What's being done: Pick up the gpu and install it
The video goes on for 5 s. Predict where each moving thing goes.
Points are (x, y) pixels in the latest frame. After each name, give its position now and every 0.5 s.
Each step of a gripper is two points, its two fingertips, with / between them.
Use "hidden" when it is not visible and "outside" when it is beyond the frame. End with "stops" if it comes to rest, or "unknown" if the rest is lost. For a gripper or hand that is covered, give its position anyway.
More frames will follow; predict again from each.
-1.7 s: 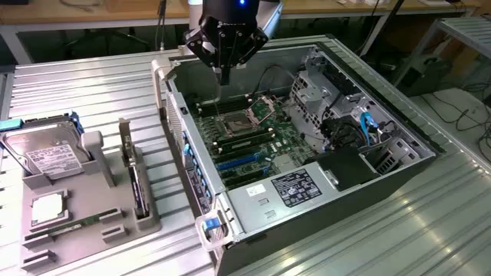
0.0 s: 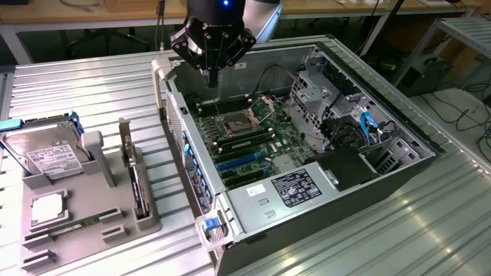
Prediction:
gripper: (212, 85)/(212, 85) (210, 85)/(210, 85) (208, 86)/(207, 86) (206, 86)/(205, 86) (203, 87)/(203, 87) (201, 87)/(201, 87) (199, 88)/(199, 88) (197, 88)/(197, 88) (195, 89)/(195, 89) stops

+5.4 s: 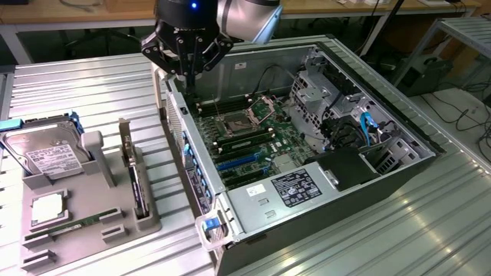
gripper: (190, 90)/(190, 90) (188, 91)/(188, 91) (187, 91)/(186, 91) (185, 92)/(184, 92) (182, 93)/(182, 93) (180, 93)/(180, 93) (178, 94)/(178, 94) (175, 95)/(175, 95) (173, 96)/(173, 96) (171, 96)/(170, 96) (168, 97)/(168, 97)

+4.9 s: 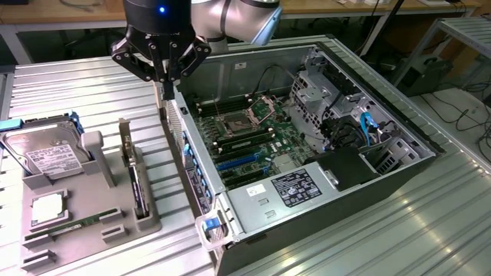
gripper: (169, 97)/(168, 97) (166, 98)/(166, 98) (164, 99)/(163, 99) (161, 100)/(160, 100) (157, 101)/(157, 101) (154, 102)/(154, 102) (152, 102)/(151, 103) (149, 103)/(149, 103) (146, 104)/(146, 104) stops

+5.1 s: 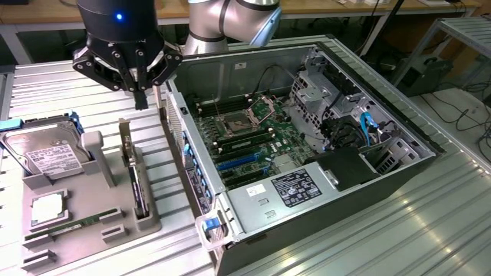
gripper: (142, 106)/(142, 106) (140, 107)/(140, 107) (137, 108)/(136, 108) (134, 109)/(134, 109) (132, 110)/(131, 110) (129, 111)/(129, 111) (126, 112)/(126, 112) (123, 113)/(122, 113) (120, 114)/(120, 114) (118, 115)/(117, 115) (116, 117)/(115, 117)

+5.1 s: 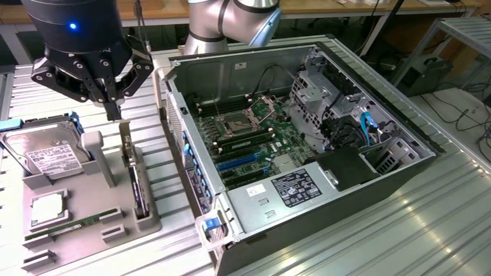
gripper: (116, 117)/(115, 117) (116, 117)/(115, 117) (116, 117)/(115, 117) (122, 116)/(109, 118) (129, 114)/(100, 119) (131, 117)/(97, 123) (130, 124)/(97, 130) (133, 127)/(94, 134) (134, 128)/(96, 136) (136, 133)/(98, 141) (137, 139)/(100, 147)

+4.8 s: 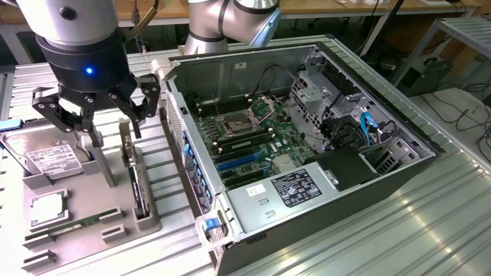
gripper: (136, 136)/(99, 144) (138, 142)/(101, 150) (139, 146)/(103, 154) (140, 149)/(105, 158) (141, 155)/(107, 164) (143, 160)/(109, 169) (144, 164)/(111, 172) (145, 167)/(112, 176) (145, 170)/(114, 179) (146, 173)/(115, 182) (147, 176)/(116, 185)

